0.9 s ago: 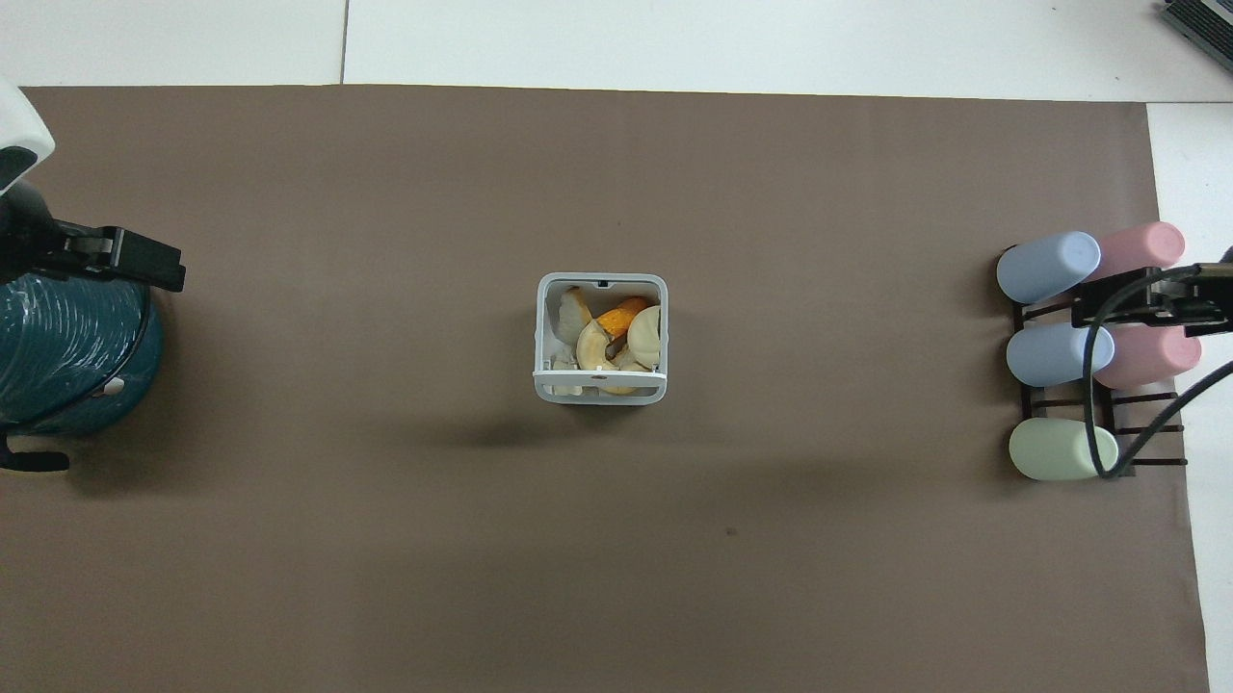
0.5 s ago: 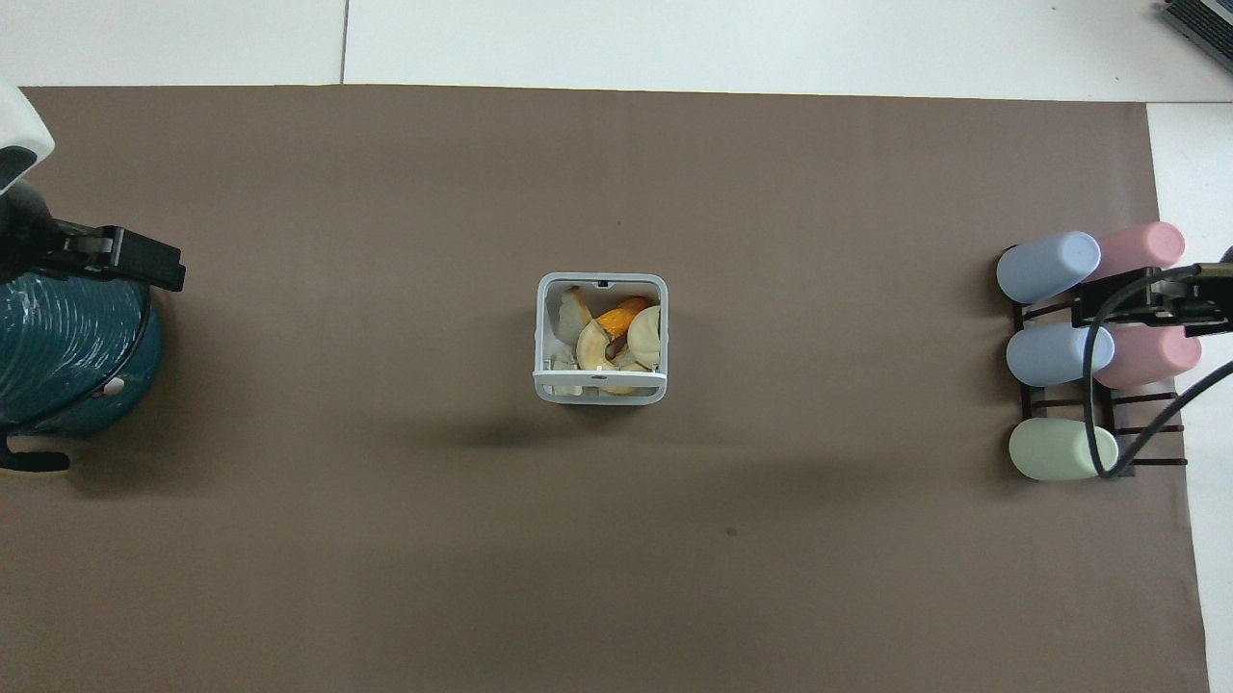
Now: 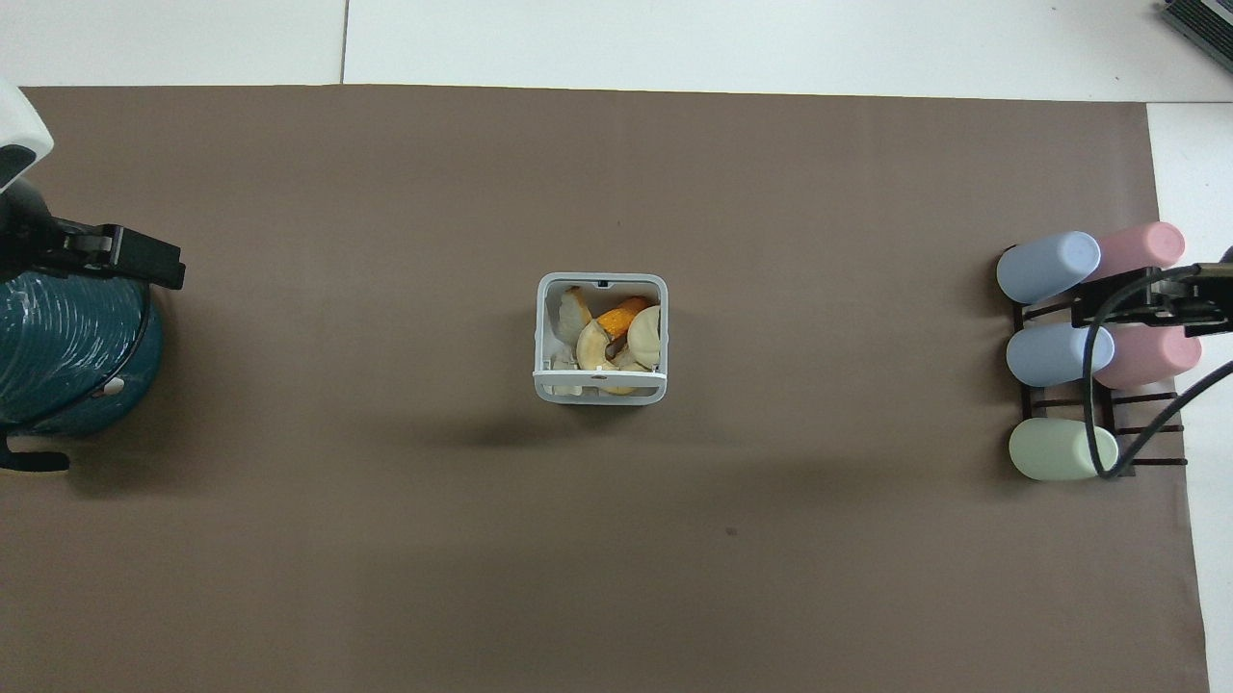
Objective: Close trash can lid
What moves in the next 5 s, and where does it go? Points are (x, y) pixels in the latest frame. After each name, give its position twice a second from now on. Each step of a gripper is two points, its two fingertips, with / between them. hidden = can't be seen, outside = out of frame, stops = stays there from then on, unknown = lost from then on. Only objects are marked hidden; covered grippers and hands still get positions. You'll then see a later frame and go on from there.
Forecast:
white trash can lid: (601, 381) (601, 381) (601, 381) (601, 381) (601, 381) (601, 381) (601, 381) (601, 366) (601, 347) (601, 339) (601, 337)
robot's left gripper: (163, 270)/(53, 261) (163, 267)/(52, 259) (168, 268)/(59, 260) (290, 294)/(187, 289) (450, 355)/(375, 363) (508, 388)/(503, 388) (576, 407)/(575, 407) (606, 359)/(605, 359) (607, 309)/(606, 310) (591, 289)/(590, 290) (594, 287)/(593, 288)

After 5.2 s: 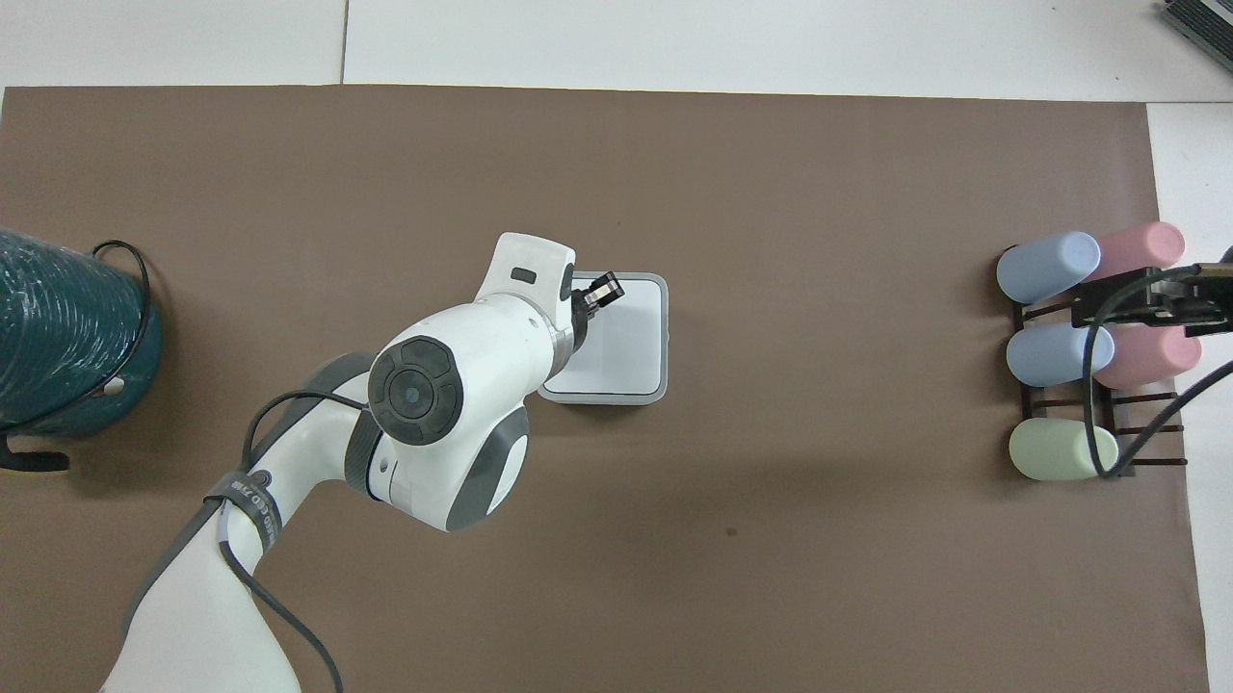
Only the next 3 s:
robot's left gripper: (594, 287)/(593, 287) (577, 276)/(576, 276) (399, 235)/(398, 236) (169, 268)/(168, 268) (149, 290)/(132, 289) (187, 278)/(84, 274) (188, 271)/(79, 266)

